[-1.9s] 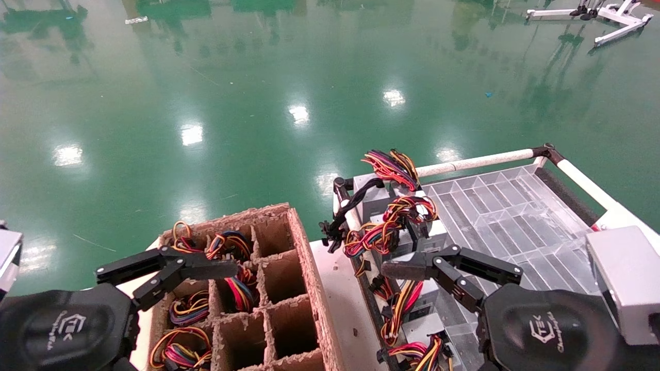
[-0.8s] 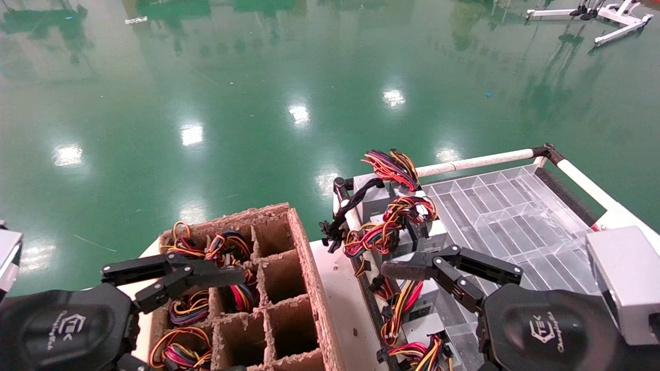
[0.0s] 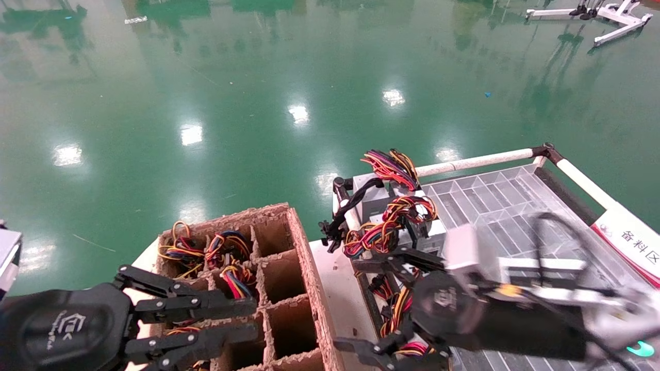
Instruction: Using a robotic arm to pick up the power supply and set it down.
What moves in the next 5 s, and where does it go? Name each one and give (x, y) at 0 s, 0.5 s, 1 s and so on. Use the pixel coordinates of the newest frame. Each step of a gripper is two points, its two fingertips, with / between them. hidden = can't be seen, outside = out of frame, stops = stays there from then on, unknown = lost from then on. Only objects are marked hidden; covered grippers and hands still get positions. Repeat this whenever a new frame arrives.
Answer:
gray power supply with colored cables: (239, 299) (239, 299) (239, 299) (239, 299) (239, 299) (239, 299) (239, 290) (262, 241) (285, 192) (343, 189) (426, 216)
robot's left gripper: (254, 333)/(254, 302) (256, 320)/(256, 313) (256, 319)/(256, 313) (255, 328)/(255, 306) (249, 353)/(249, 287) outside/(240, 272) outside/(236, 267) stops
robot's right gripper: (344, 338)/(355, 277) (279, 335)/(292, 281) (241, 330)/(253, 279) (232, 323)/(246, 275) (228, 317)/(241, 281) (230, 309)/(237, 291) (221, 290)/(223, 286) (215, 236)/(217, 233) (252, 154)/(254, 152) (395, 106)/(397, 104) (507, 137)/(508, 134)

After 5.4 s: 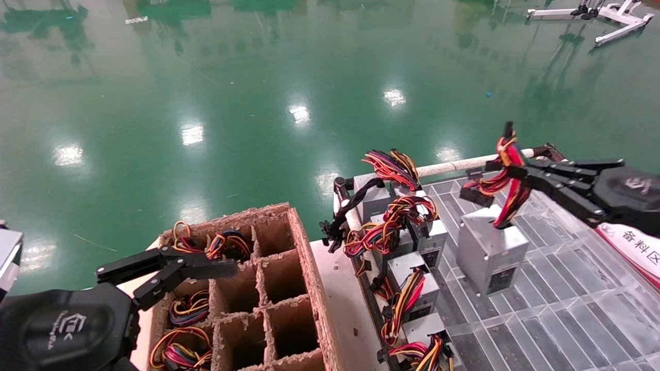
gray power supply with colored cables: (492, 238) (459, 249) (450, 258) (463, 264) (471, 266) (473, 267) (463, 272) (456, 276) stops
robot's right gripper: (502, 175)/(504, 172) (468, 195)/(470, 193) (460, 215)/(462, 214) (484, 225)/(485, 224) (504, 227)/(505, 225) (499, 220)/(501, 218) (479, 226)/(480, 225) (469, 237)/(470, 235) (467, 233)/(473, 224) (450, 234)/(462, 212) (425, 257)/(436, 220)

